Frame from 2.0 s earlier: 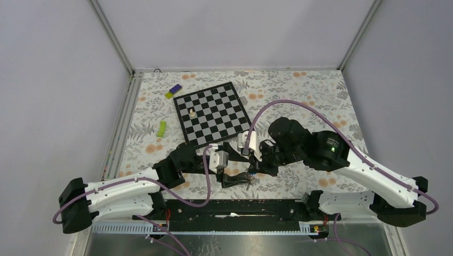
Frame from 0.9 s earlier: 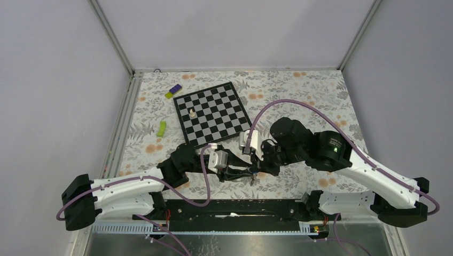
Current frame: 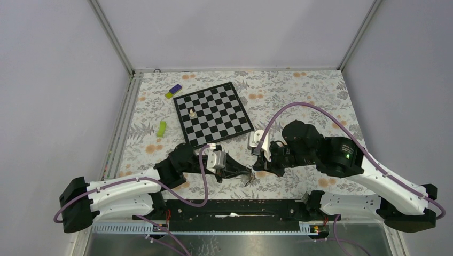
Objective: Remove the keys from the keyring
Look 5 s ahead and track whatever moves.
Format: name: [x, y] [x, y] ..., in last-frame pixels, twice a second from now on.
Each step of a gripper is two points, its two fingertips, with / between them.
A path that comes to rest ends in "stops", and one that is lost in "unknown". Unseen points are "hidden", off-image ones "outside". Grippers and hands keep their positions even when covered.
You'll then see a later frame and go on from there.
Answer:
keyring with keys and blue tag: [250, 176] [250, 180] [251, 177] [251, 176] [251, 176] [251, 174] [251, 169] [249, 166] stops
robot's left gripper: [251, 172]/[251, 172] [253, 170]/[253, 173] [254, 169]/[253, 174] [252, 167]/[252, 172] [250, 165]/[250, 173] [249, 160]/[250, 170] [241, 148]/[244, 161] [243, 151]/[246, 160] stops
robot's right gripper: [255, 167]/[255, 167] [254, 167]/[254, 167] [253, 167]/[253, 167] [253, 167]/[253, 167] [253, 168]/[253, 168] [253, 163]/[253, 163] [251, 158]/[251, 158] [250, 154]/[250, 154] stops

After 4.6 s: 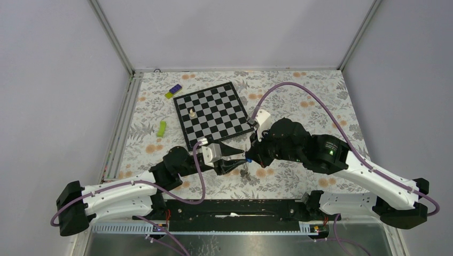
keyring with keys and blue tag: [246, 164] [246, 165] [245, 165] [245, 165] [244, 162] [243, 160] [240, 159] [235, 161] [231, 162] [227, 161] [222, 159]
robot's left gripper: [244, 151]/[247, 159] [244, 151]/[246, 159] [244, 151]/[246, 158] [243, 150]/[245, 157] [244, 154]/[244, 154] [243, 151]/[243, 151] [236, 150]/[236, 150] [232, 151]/[232, 151] [231, 151]/[231, 151] [226, 155]/[226, 155] [222, 153]/[222, 154]
robot's right gripper: [248, 155]/[248, 155] [248, 156]/[248, 156] [247, 157]/[247, 157] [247, 158]/[247, 158] [247, 158]/[247, 158] [249, 153]/[249, 153] [243, 152]/[243, 152] [239, 153]/[239, 153] [236, 152]/[236, 152] [230, 154]/[230, 154] [225, 152]/[225, 152]

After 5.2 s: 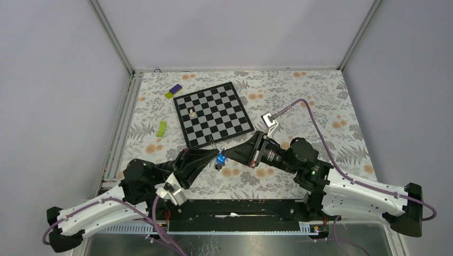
robot's right gripper: [223, 151]/[223, 151] [219, 151]/[219, 151] [217, 155]/[217, 155] [218, 157]/[218, 157] [220, 158]/[220, 158] [220, 159]/[220, 159] [220, 158]/[220, 158] [220, 157]/[220, 157] [221, 155]/[221, 155] [218, 156]/[218, 156] [216, 158]/[216, 158]

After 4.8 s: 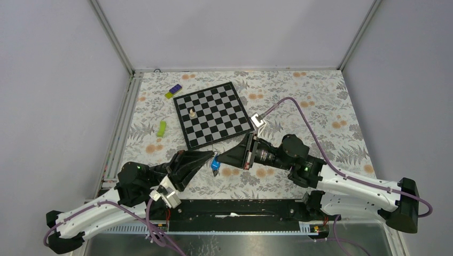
keyring with keys and blue tag: [214, 162] [212, 160] [215, 163] [216, 163] [217, 163] [219, 164] [220, 163] [221, 163] [223, 165] [224, 164] [226, 163]
robot's left gripper: [215, 154]/[215, 155] [214, 153]/[214, 153] [214, 150]/[214, 151] [216, 149]/[217, 149] [218, 148]/[218, 148] [222, 152]/[222, 152] [223, 156]/[223, 156] [222, 158]/[222, 158] [222, 159]/[222, 159] [223, 159]/[223, 159] [225, 158]/[225, 158]
robot's right gripper: [216, 157]/[216, 157] [215, 159]/[215, 159] [215, 159]/[215, 159] [216, 159]/[216, 159] [216, 159]/[216, 159] [217, 161]/[217, 161] [221, 159]/[221, 159] [225, 159]/[225, 159] [228, 158]/[228, 158] stops

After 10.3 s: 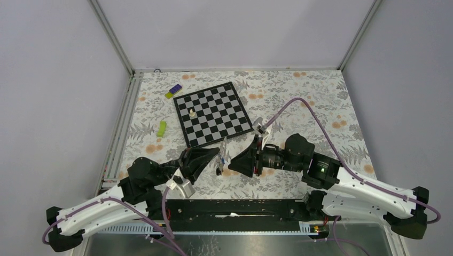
keyring with keys and blue tag: [222, 158] [223, 166] [227, 169] [228, 171] [228, 172] [229, 172] [229, 173] [229, 173] [231, 167] [234, 159] [238, 144]
robot's left gripper: [221, 151]/[221, 151] [222, 161]/[222, 161] [228, 165]/[228, 165] [229, 164]/[229, 164] [230, 164]/[230, 164] [230, 164]/[230, 164] [231, 164]/[231, 164] [230, 163]/[231, 165] [227, 160]/[229, 165] [215, 138]/[226, 167] [202, 118]/[220, 138]
robot's right gripper: [229, 166]/[231, 161] [249, 170]/[250, 155] [239, 171]/[238, 161] [235, 166]/[234, 159] [233, 163]/[232, 159] [232, 165]/[232, 162] [232, 164]/[231, 163] [232, 164]/[232, 164] [233, 161]/[233, 161] [236, 147]/[236, 147] [244, 130]/[244, 130]

